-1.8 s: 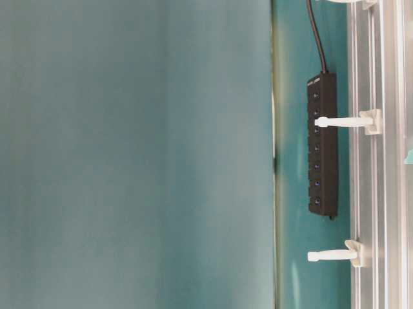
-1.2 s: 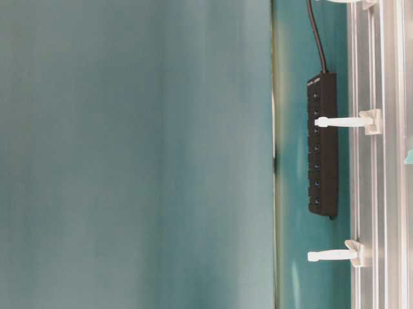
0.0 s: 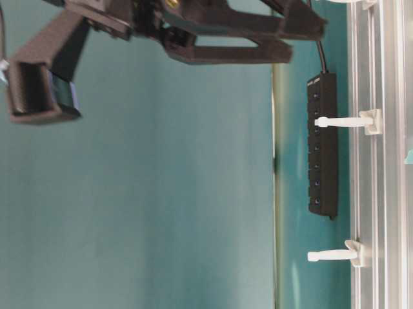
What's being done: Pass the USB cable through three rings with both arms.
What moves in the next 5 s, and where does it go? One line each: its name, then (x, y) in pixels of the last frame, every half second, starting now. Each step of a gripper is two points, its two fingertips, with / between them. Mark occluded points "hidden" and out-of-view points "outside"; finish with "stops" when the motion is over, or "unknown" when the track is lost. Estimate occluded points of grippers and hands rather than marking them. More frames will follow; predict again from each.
black USB cable: (318, 37) (318, 37) (318, 37) (318, 37) (318, 37) (318, 37) (318, 37) (318, 37) (353, 67) (268, 47) (246, 31)
right gripper: (291, 52)/(325, 27) (348, 62)/(353, 53) (388, 62)/(404, 44) (409, 63)/(412, 47) (412, 64)/(412, 51) (412, 61)/(412, 52) (412, 58)/(412, 53) (412, 58)/(412, 54) (383, 47)/(386, 41) (280, 19)/(283, 16) (210, 0)/(213, 0)

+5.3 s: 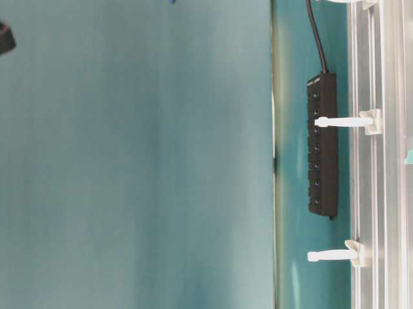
black USB cable: (318, 37) (318, 37) (318, 37) (318, 37) (318, 37) (318, 37) (318, 37) (318, 37) (330, 26) (347, 11) (343, 13)
left gripper: outside outside outside (12, 304)/(23, 306) (10, 303)/(22, 305) (9, 302)/(21, 305) (9, 302)/(21, 304) (9, 302)/(21, 304) (12, 299)/(24, 301) (32, 281)/(44, 284) (136, 193)/(146, 197)

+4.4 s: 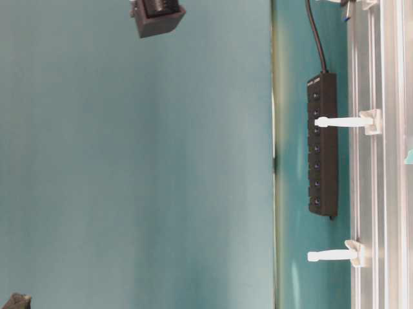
black USB cable: (348, 10) (343, 13) (339, 15) (335, 18) (332, 19) (332, 20) (332, 22) (332, 22) (337, 34) (302, 41) (282, 38)
right gripper: outside outside outside outside outside outside outside outside outside (278, 6)/(300, 0) (272, 27)/(295, 18)
left gripper: (17, 294)/(28, 297) (121, 206)/(131, 210) (224, 118)/(234, 123) (305, 65)/(313, 71) (340, 5)/(352, 5) (345, 0)/(367, 0) (347, 0)/(357, 4) (348, 0)/(356, 4) (354, 22)/(362, 27) (305, 45)/(313, 51) (272, 49)/(281, 55)

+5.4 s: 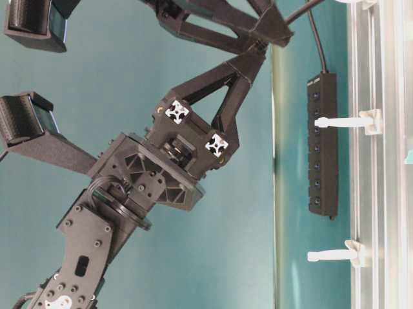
black USB cable: (274, 35) (278, 36) (281, 36) (294, 40) (329, 40) (344, 52) (357, 63) (351, 70) (347, 74) (348, 85) (351, 85)
right gripper: (265, 50)/(289, 40) (271, 51)/(284, 44) (275, 52)/(281, 47) (299, 50)/(305, 44) (341, 30)/(347, 25) (356, 46)/(360, 41) (370, 62)/(373, 56) (363, 82)/(367, 76) (356, 92)/(360, 86) (358, 113)/(362, 107) (360, 111)/(365, 105)
left gripper: (255, 48)/(264, 54) (258, 51)/(267, 58) (260, 55)/(269, 61) (266, 59)/(277, 66) (178, 109)/(186, 120) (170, 169)/(178, 181) (162, 228)/(171, 241) (174, 239)/(183, 255) (184, 239)/(195, 255) (246, 216)/(268, 224) (327, 166)/(346, 166)

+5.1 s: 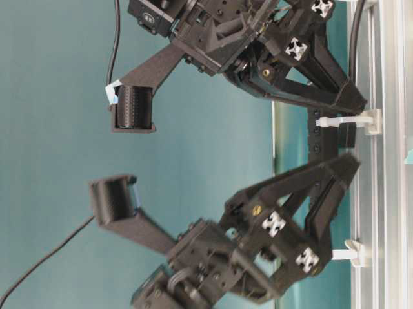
black USB cable: (351, 85) (349, 86) (349, 86) (349, 86) (343, 96) (337, 106) stops
right gripper: (361, 111)/(366, 104) (360, 115)/(365, 109) (360, 115)/(365, 109) (360, 115)/(365, 109) (334, 118)/(344, 113) (308, 122)/(324, 118) (292, 163)/(301, 162) (308, 164)/(328, 168) (309, 178)/(318, 178) (310, 181)/(316, 179) (313, 180)/(319, 178)
left gripper: (337, 160)/(356, 158) (349, 142)/(370, 140) (352, 139)/(368, 140) (357, 136)/(368, 140) (348, 154)/(359, 159) (339, 172)/(349, 178) (298, 181)/(307, 189) (295, 182)/(304, 190) (295, 183)/(304, 190) (295, 183)/(305, 191) (292, 193)/(307, 201)

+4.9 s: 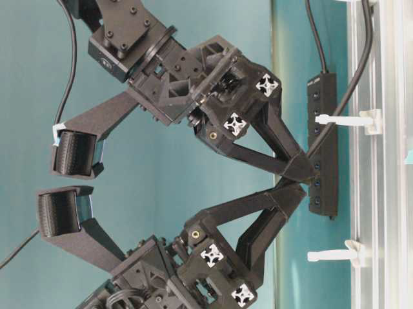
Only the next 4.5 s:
black USB cable: (340, 108) (338, 110) (343, 113) (349, 117) (353, 120) (352, 128) (352, 132) (350, 141) (349, 146) (351, 147)
right gripper: (310, 181)/(316, 179) (324, 175)/(330, 173) (333, 182)/(339, 180) (342, 189)/(348, 187) (349, 196)/(355, 194) (350, 209)/(356, 209) (354, 217)/(359, 218) (352, 235)/(357, 236) (350, 246)/(355, 247) (352, 247)/(357, 249)
left gripper: (294, 183)/(305, 191) (285, 230)/(314, 242) outside outside outside outside outside outside outside (326, 278)/(357, 290)

